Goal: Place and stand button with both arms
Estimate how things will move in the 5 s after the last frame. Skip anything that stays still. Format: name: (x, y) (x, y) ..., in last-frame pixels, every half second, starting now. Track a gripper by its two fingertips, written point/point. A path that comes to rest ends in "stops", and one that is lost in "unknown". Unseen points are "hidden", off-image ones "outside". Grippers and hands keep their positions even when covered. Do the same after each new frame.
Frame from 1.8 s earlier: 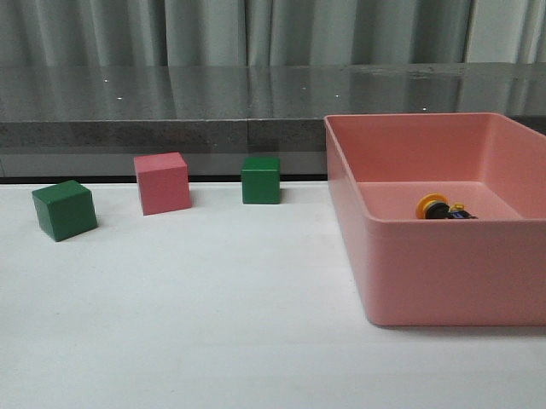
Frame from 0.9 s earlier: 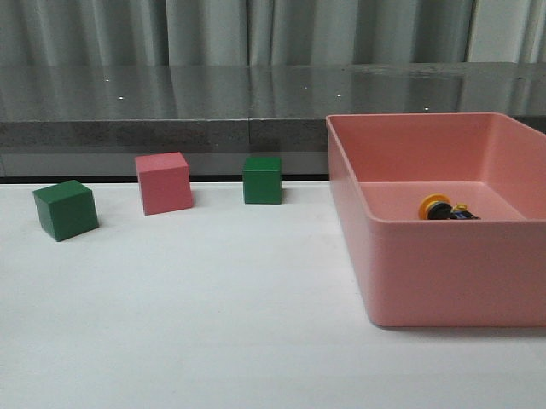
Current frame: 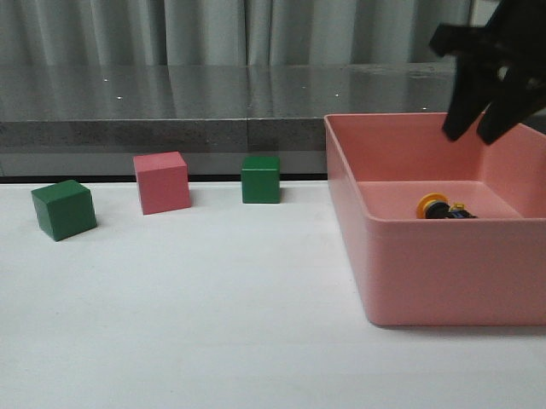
yellow-capped push button: (448, 214) (448, 214) (448, 214) (446, 185) (361, 155) (190, 162) (181, 240) (177, 259) stops
robot's right gripper: (456, 127)/(483, 131) (415, 175)/(459, 180) (427, 218)/(467, 220) (437, 223)/(462, 224) (355, 98)/(375, 99) (183, 183)/(190, 169) (182, 250)/(186, 232) (176, 271)/(186, 240) (237, 129)/(237, 129) outside outside

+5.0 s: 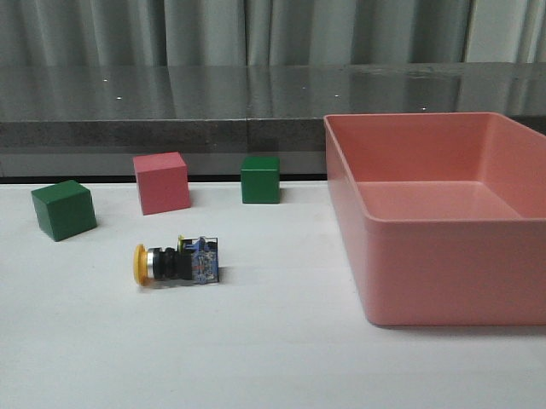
yellow-capped push button: (177, 262) (177, 262) (177, 262) (177, 262) (177, 262) (177, 262) (177, 262) (177, 262) (177, 262) (163, 224) (150, 186)
robot's left gripper: outside outside outside outside outside/(38, 106) (121, 138)/(130, 164) (142, 127)/(160, 137) (162, 178)/(165, 199) (177, 238)/(175, 268) (176, 271)/(173, 286) (156, 218)/(150, 233)

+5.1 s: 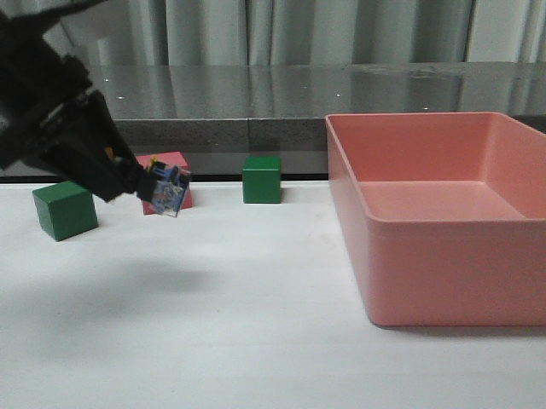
yellow-capped push button: (147, 179) (120, 206) (94, 233) (103, 249) (113, 247) stops
robot's left gripper: (139, 187)/(132, 202) (73, 146)/(53, 164) (84, 206)/(66, 225) (96, 225)/(78, 244) (114, 217)/(84, 252) (23, 86)/(25, 102) outside stops

